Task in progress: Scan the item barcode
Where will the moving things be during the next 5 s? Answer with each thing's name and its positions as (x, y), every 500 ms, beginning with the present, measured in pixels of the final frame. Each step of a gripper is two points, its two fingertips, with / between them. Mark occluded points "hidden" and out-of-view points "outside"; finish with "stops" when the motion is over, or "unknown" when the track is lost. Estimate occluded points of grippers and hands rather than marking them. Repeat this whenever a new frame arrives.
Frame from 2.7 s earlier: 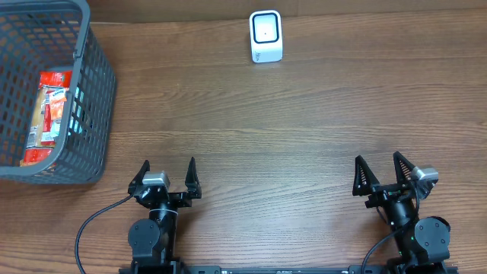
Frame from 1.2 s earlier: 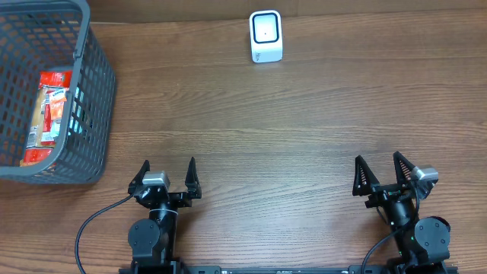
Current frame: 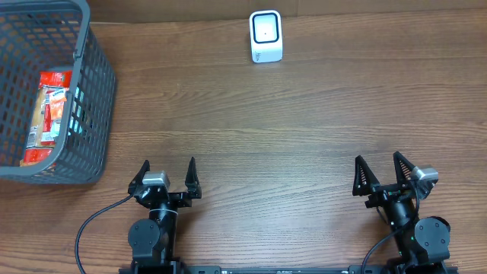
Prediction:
left gripper: (146, 161)/(193, 158) (146, 161)/(193, 158) (146, 161)/(193, 158) (150, 169)/(197, 164) (155, 154)/(199, 150) (160, 124)/(199, 123) (100, 55)/(136, 49) (29, 55)/(56, 50) (21, 79)/(46, 77) (30, 92)/(54, 92) (40, 101)/(62, 102)

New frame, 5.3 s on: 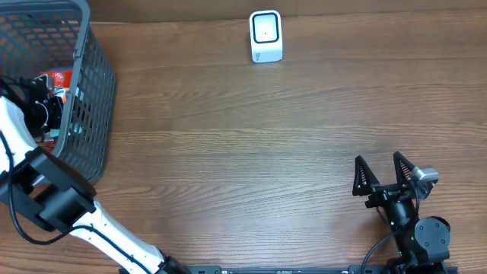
teal wipes packet: (62, 115) (62, 115) (39, 90) (34, 45) (141, 67) (226, 105) (286, 136) (293, 136) (298, 138) (302, 140) (302, 141)
small orange tissue pack: (59, 104) (59, 104) (28, 80) (21, 42) (131, 54) hidden hidden hidden hidden hidden hidden
jar with green lid: hidden hidden (49, 95) (58, 56) (153, 80) hidden hidden hidden hidden hidden hidden
left gripper: (46, 107)/(67, 108) (47, 105)/(67, 107) (33, 92)/(58, 94) (37, 56)/(66, 56) (132, 72)/(163, 74) (214, 106)/(240, 112) (274, 135)/(294, 144) (282, 135)/(301, 144) (287, 137)/(307, 146) (291, 138)/(314, 147) (288, 138)/(320, 150)

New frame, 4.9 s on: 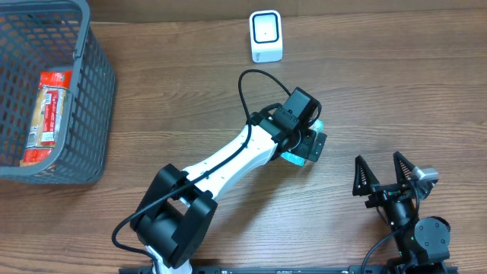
small orange tissue pack: hidden hidden (298, 135) (295, 134) (293, 133) (291, 132) hidden hidden hidden hidden (212, 150)
left gripper: (288, 138)/(320, 150) (287, 131)/(316, 141) (286, 124)/(311, 132) (286, 126)/(308, 133) (284, 127)/(306, 134) (279, 129)/(299, 136) (259, 133)/(279, 140) (238, 138)/(258, 144) (224, 144)/(244, 151) (212, 134)/(239, 138) (200, 126)/(221, 132)

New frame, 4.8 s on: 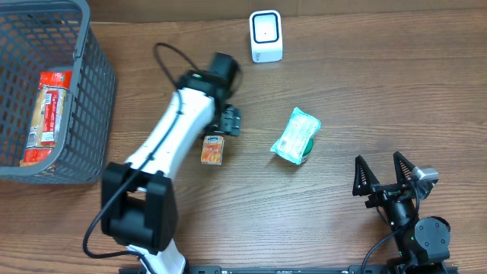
left gripper: (205, 126)/(237, 128) (192, 128)/(199, 137) (201, 137)/(205, 144) (202, 145)/(205, 151) (203, 144)/(206, 150) (204, 142)/(207, 148) (208, 143)/(211, 149) (210, 144)/(213, 151) (193, 122)/(197, 135) (199, 132)/(221, 135) (208, 142)/(214, 149)

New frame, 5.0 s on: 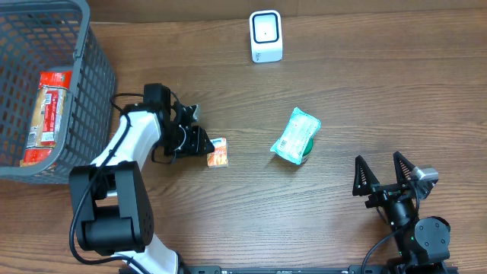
teal wipes packet: (296, 135) (296, 135) (296, 135) (296, 135) (296, 135) (296, 135) (296, 135) (296, 135) (285, 137) (268, 142) (256, 151)
small orange tissue pack: (217, 152) (217, 152) (212, 150) (207, 148) (205, 148) hidden (205, 148) stops
left gripper: (208, 142)/(214, 149) (211, 146)/(218, 154) (204, 143)/(218, 148) (197, 139)/(218, 143) (223, 126)/(253, 133) (279, 120)/(300, 132) (285, 135)/(313, 148) (285, 134)/(311, 146) (275, 136)/(298, 147) (259, 141)/(282, 150) (250, 150)/(272, 158)

